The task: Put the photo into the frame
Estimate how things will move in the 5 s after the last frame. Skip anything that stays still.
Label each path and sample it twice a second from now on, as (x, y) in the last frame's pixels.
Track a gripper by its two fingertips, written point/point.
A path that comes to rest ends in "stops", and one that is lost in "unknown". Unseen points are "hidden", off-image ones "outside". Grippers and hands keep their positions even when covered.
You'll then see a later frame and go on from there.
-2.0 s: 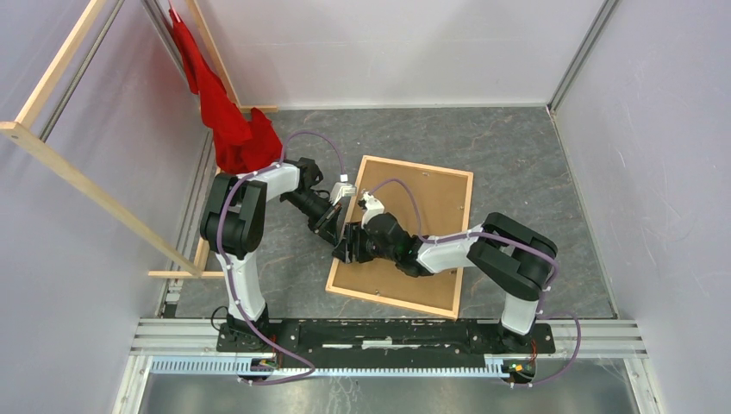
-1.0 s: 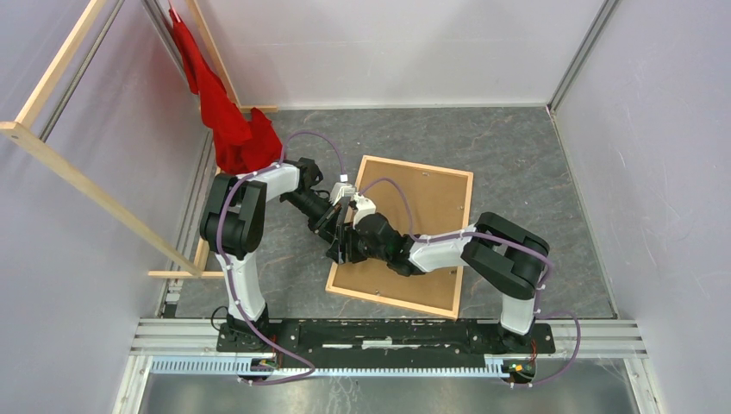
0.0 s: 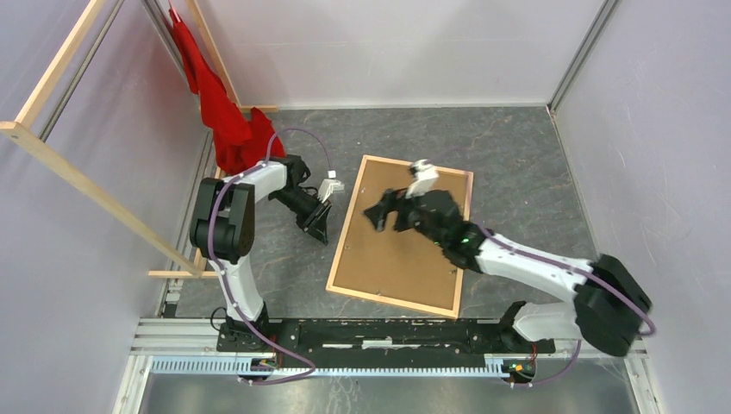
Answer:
robot's left gripper: (326, 241)/(328, 244) (329, 266)/(331, 269) (338, 275)/(339, 280) (333, 196)/(339, 200) (344, 194)/(346, 195) stops
robot's right gripper: (365, 211)/(390, 205) (451, 209)/(480, 217) (439, 198)/(466, 206) (400, 178)/(423, 180) (353, 189)/(370, 187) (346, 198)/(362, 196) (340, 202)/(355, 200) (337, 200)/(352, 198) (347, 190)/(361, 189) (344, 198)/(358, 196) (343, 200)/(357, 198)

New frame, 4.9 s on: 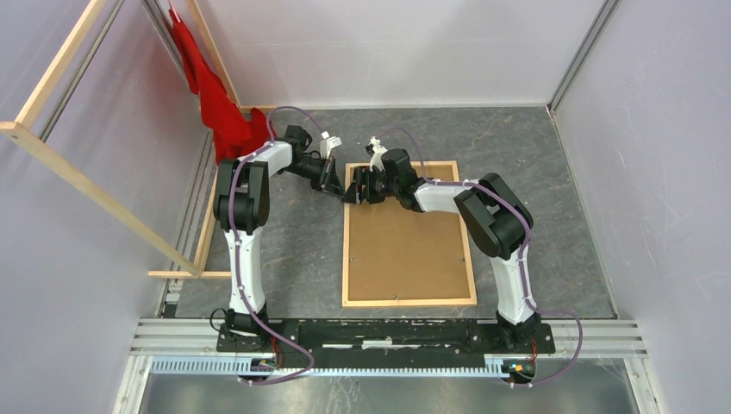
wooden picture frame with photo: (405, 232) (405, 232) (405, 232) (405, 232) (405, 232) (405, 232) (404, 232) (397, 231) stops
robot's left gripper: (346, 197)/(346, 197) (346, 197)/(346, 197) (346, 197)/(346, 197) (346, 197)/(346, 197) (346, 197)/(346, 197) (343, 201)/(344, 201) (338, 241)/(340, 243) (351, 268)/(352, 271) (361, 295)/(363, 308) (322, 189)/(328, 200) (302, 197)/(307, 200)
robot's right gripper: (343, 200)/(357, 198) (342, 200)/(355, 198) (342, 198)/(355, 198) (341, 197)/(354, 197) (341, 196)/(354, 197) (393, 177)/(414, 180) (441, 180)/(468, 188) (407, 166)/(431, 171) (367, 170)/(389, 168) (409, 166)/(437, 167) (443, 229)/(471, 232)

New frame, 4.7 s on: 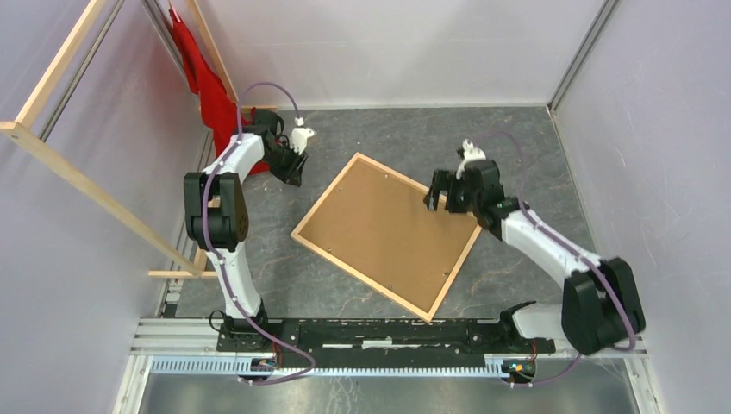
wooden picture frame with photo: (391, 230) (398, 234) (405, 237) (411, 239) stops
robot's left gripper: (296, 180)/(301, 185) (308, 209)/(312, 213) (320, 235)/(324, 241) (323, 226)/(328, 231) (331, 230)/(332, 231) (331, 231)/(332, 231) (332, 231)/(332, 232) (332, 231)/(332, 232) (332, 231)/(332, 232) (330, 230)/(331, 231) (315, 213)/(322, 221)
robot's right gripper: (426, 199)/(454, 200) (448, 241)/(476, 246) (457, 222)/(486, 228) (424, 194)/(449, 196) (361, 215)/(379, 213) (334, 218)/(350, 216) (332, 217)/(346, 216) (332, 215)/(345, 216) (332, 213)/(345, 214) (334, 215)/(349, 215) (369, 268)/(383, 247)

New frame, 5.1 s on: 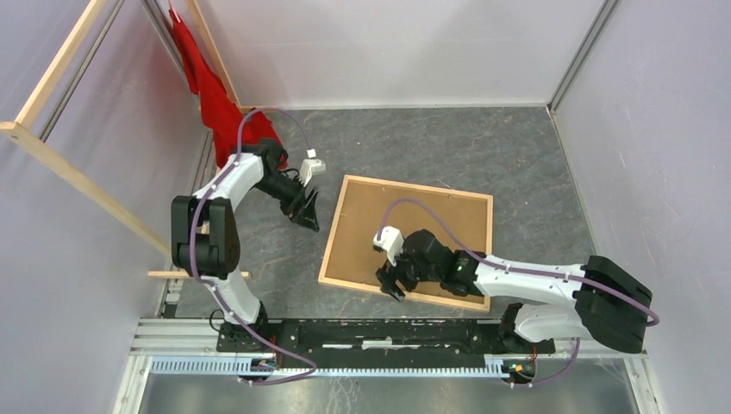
wooden picture frame with photo: (411, 239) (411, 239) (411, 239) (402, 231) (395, 225) (389, 224) (388, 218) (389, 213) (391, 207) (378, 188) (388, 181)
robot's left gripper: (311, 218)/(319, 229) (304, 241)/(310, 256) (305, 242)/(311, 260) (306, 231)/(310, 257) (305, 223)/(301, 257) (311, 217)/(308, 232) (311, 212)/(310, 219) (311, 205)/(310, 212) (311, 180)/(311, 214) (296, 133)/(314, 170) (296, 144)/(316, 171)
robot's right gripper: (382, 288)/(393, 266) (393, 296)/(401, 277) (397, 297)/(402, 286) (383, 281)/(384, 277) (363, 260)/(365, 257) (354, 255)/(356, 251) (351, 253)/(362, 230) (372, 250)/(382, 227) (380, 236)/(383, 228) (366, 163)/(373, 157) (404, 144)/(411, 143)

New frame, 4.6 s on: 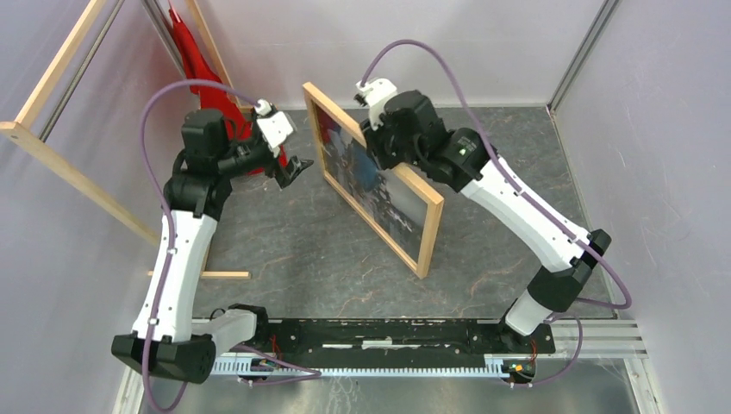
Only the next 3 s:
wooden picture frame with photo: (372, 183) (394, 180) (388, 208) (386, 216) stops
robot's left gripper: (293, 126)/(313, 160) (296, 147)/(315, 172) (289, 185)/(310, 203) (289, 193)/(310, 209) (284, 203)/(308, 214) (274, 196)/(302, 203) (268, 196)/(297, 201)
robot's right gripper: (370, 150)/(377, 145) (414, 147)/(420, 147) (436, 205)/(442, 207) (434, 209)/(450, 213) (483, 209)/(513, 219) (526, 217)/(555, 236) (512, 195)/(545, 206)

